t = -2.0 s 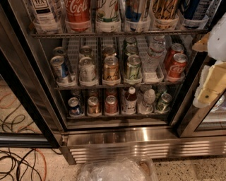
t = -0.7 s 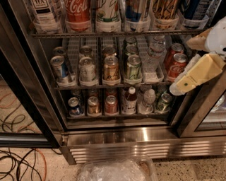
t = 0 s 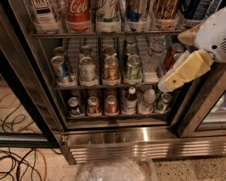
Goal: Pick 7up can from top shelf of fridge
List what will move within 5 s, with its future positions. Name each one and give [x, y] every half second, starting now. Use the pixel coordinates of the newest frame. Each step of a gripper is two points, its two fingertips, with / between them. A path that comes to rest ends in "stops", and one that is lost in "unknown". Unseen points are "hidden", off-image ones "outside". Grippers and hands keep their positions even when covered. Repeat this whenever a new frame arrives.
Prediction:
robot gripper with yellow fingers: [161, 87]/[178, 37] [147, 81]/[174, 37] [128, 75]/[166, 40] [112, 67]/[157, 38] [103, 59]/[152, 35] [99, 62]/[149, 36] [88, 69]/[139, 40] [76, 71]/[129, 43] [72, 75]/[124, 53] [65, 73]/[119, 50] [62, 74]/[118, 50]

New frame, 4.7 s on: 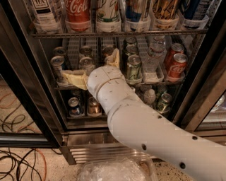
robot gripper with yellow fingers: [62, 72]/[117, 49] [61, 75]/[118, 50] [61, 75]/[120, 51] [61, 72]/[122, 50] [61, 66]/[124, 47] [61, 63]/[126, 44] [62, 60]/[127, 40] [64, 57]/[129, 38] [68, 57]/[133, 38] [71, 57]/[137, 37] [75, 50]/[141, 29]

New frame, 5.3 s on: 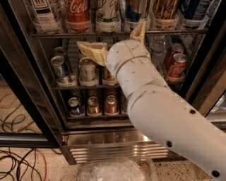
robot gripper with yellow fingers: [78, 43]/[144, 21] [76, 42]/[142, 19] [74, 35]/[138, 16] [76, 28]/[131, 15] [87, 23]/[119, 15] [82, 21]/[122, 11] [82, 17]/[122, 8] [84, 13]/[123, 5] [87, 8]/[122, 3] [90, 4]/[121, 1] [92, 2]/[121, 0]

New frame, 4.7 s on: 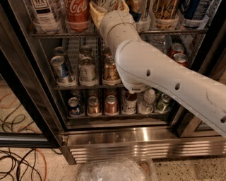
white and green 7up can: [108, 11] [108, 10] [108, 10] [109, 10] [109, 8] [110, 5] [109, 5] [108, 5] [108, 7] [107, 7] [107, 5]

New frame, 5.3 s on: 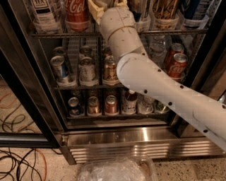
white and green 7up can: [106, 2] [107, 7] [106, 6] [106, 3] [105, 1] [105, 7] [105, 14] [107, 30] [107, 35] [102, 32] [96, 28]
robot gripper with yellow fingers: [89, 0]/[120, 0] [90, 2]/[121, 0] [90, 2]/[121, 0] [88, 0]/[120, 0] [86, 0]/[119, 0] [87, 3]/[120, 1] [87, 14]/[118, 2] [89, 32]/[119, 18] [89, 38]/[119, 23] [83, 37]/[116, 20] [73, 36]/[113, 18]

